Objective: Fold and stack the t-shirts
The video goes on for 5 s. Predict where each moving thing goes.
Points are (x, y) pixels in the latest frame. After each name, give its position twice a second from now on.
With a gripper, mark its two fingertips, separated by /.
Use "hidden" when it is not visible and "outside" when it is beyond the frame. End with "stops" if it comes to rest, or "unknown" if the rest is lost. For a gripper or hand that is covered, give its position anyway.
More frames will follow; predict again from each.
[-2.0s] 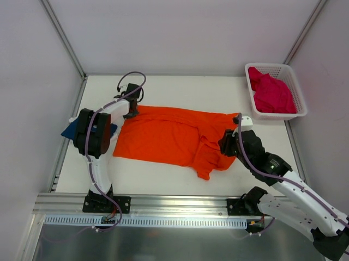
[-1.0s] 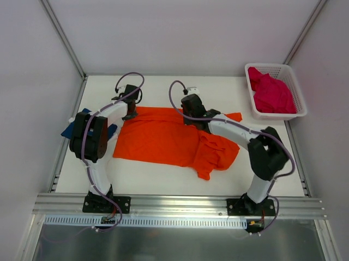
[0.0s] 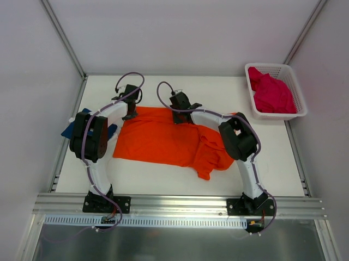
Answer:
orange t-shirt: (178, 138) (178, 139) (178, 139) (178, 139) (178, 139) (178, 139) (178, 139) (178, 135) (177, 131) stops
robot's left gripper: (128, 118)/(129, 118) (128, 118)/(128, 118) (117, 120)/(135, 115) (127, 103)/(137, 100) (140, 108)/(140, 108) (138, 109)/(138, 109) (138, 110)/(138, 110) (136, 107)/(137, 106) (136, 101)/(136, 100) (131, 94)/(133, 93) (124, 126)/(141, 121)
robot's right gripper: (177, 120)/(177, 120) (177, 129)/(177, 129) (179, 130)/(179, 130) (191, 112)/(192, 112) (207, 118)/(207, 118) (217, 122)/(217, 122) (224, 120)/(224, 120) (224, 115)/(224, 115) (227, 104)/(227, 104) (227, 100)/(229, 100) (218, 130)/(224, 130)

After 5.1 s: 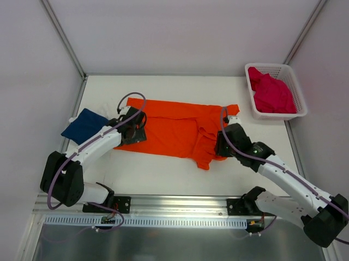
orange t-shirt: (177, 130) (177, 130) (177, 130) (177, 130) (177, 130) (178, 130) (184, 137) stops
robot's left gripper: (124, 142)/(140, 138) (126, 148)/(142, 144) (125, 148)/(142, 143) (124, 149)/(141, 145) (124, 149)/(141, 145) (123, 148)/(140, 144) (123, 148)/(140, 144) (124, 150)/(141, 147) stops
robot's right gripper: (215, 148)/(221, 148) (212, 159)/(217, 160) (213, 164)/(217, 165) (213, 158)/(218, 158) (214, 159)/(215, 159) (225, 160)/(225, 160) (236, 164)/(249, 166) (227, 168)/(241, 171) (217, 173)/(230, 175) (193, 168)/(205, 168) (204, 170)/(219, 171)

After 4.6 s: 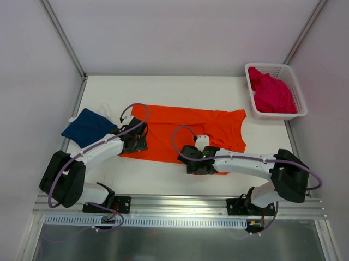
robot's left gripper: (124, 151)/(141, 148) (124, 151)/(141, 148) (124, 151)/(141, 148) (124, 151)/(141, 148) (122, 151)/(140, 148) (123, 152)/(140, 149) (119, 155)/(135, 152) (118, 158)/(134, 156) (122, 156)/(132, 155) (128, 144)/(129, 144) (130, 141)/(131, 141)
robot's right gripper: (193, 169)/(206, 169) (206, 171)/(220, 172) (208, 176)/(222, 176) (210, 172)/(219, 173) (218, 163)/(225, 164) (223, 149)/(230, 150) (223, 163)/(230, 164) (219, 169)/(226, 170) (218, 170)/(225, 171) (225, 160)/(225, 160) (228, 144)/(228, 144)

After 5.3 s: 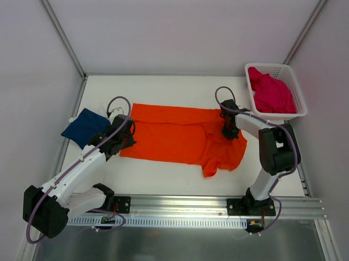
orange t-shirt: (185, 136) (190, 135) (190, 135) (190, 135) (190, 135) (190, 135) (190, 135) (190, 135) (190, 134) (191, 133) (193, 130)
robot's left gripper: (130, 140)/(131, 140) (132, 143)/(132, 143) (118, 159)/(136, 154) (118, 164)/(133, 159) (126, 158)/(138, 154) (128, 156)/(134, 154) (131, 155)/(132, 154) (131, 155)/(132, 154) (132, 155)/(132, 155) (132, 154)/(133, 154) (137, 135)/(137, 135)
robot's right gripper: (229, 138)/(229, 138) (238, 133)/(238, 133) (240, 127)/(246, 129) (241, 123)/(248, 125) (238, 145)/(246, 146) (232, 164)/(240, 165) (230, 171)/(239, 173) (233, 168)/(243, 171) (230, 159)/(238, 161) (231, 157)/(231, 157) (232, 141)/(232, 141)

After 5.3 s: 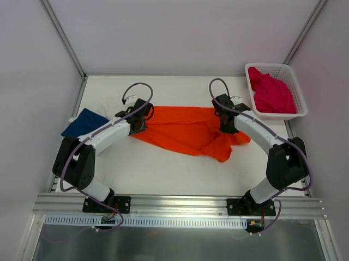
orange t-shirt: (194, 129) (192, 126) (191, 123) (191, 122) stops
robot's left gripper: (138, 128)/(138, 128) (135, 116)/(136, 116) (131, 123)/(132, 123) (132, 118)/(132, 118) (125, 114)/(142, 111) (127, 109)/(141, 105) (140, 108)/(144, 107) (144, 114)/(144, 113) (143, 122)/(144, 121) (143, 124)/(143, 124) (143, 125)/(144, 124)
robot's right gripper: (231, 132)/(231, 132) (237, 110)/(237, 110) (235, 118)/(235, 118) (239, 114)/(239, 114) (239, 113)/(239, 113) (239, 113)/(239, 113) (235, 106)/(248, 107) (246, 100)/(246, 100) (233, 120)/(233, 120) (231, 125)/(231, 125) (231, 128)/(231, 128)

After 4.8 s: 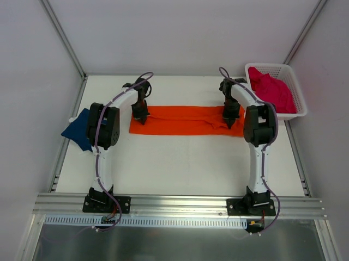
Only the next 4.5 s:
orange t-shirt: (191, 120) (191, 120) (188, 124) (186, 129) stops
robot's left gripper: (143, 124)/(144, 124) (144, 128)/(144, 128) (144, 141)/(144, 140) (157, 155)/(158, 154) (169, 162)/(170, 162) (172, 164)/(172, 164) (171, 132)/(171, 132) (173, 123)/(173, 123) (168, 131)/(169, 131) (157, 144)/(158, 144)
robot's right gripper: (231, 128)/(231, 128) (231, 125)/(231, 125) (229, 120)/(229, 120) (227, 118)/(227, 118) (217, 110)/(217, 110) (210, 103)/(210, 103) (208, 95)/(208, 95) (231, 93)/(231, 93) (231, 111)/(231, 111) (225, 111)/(225, 111)

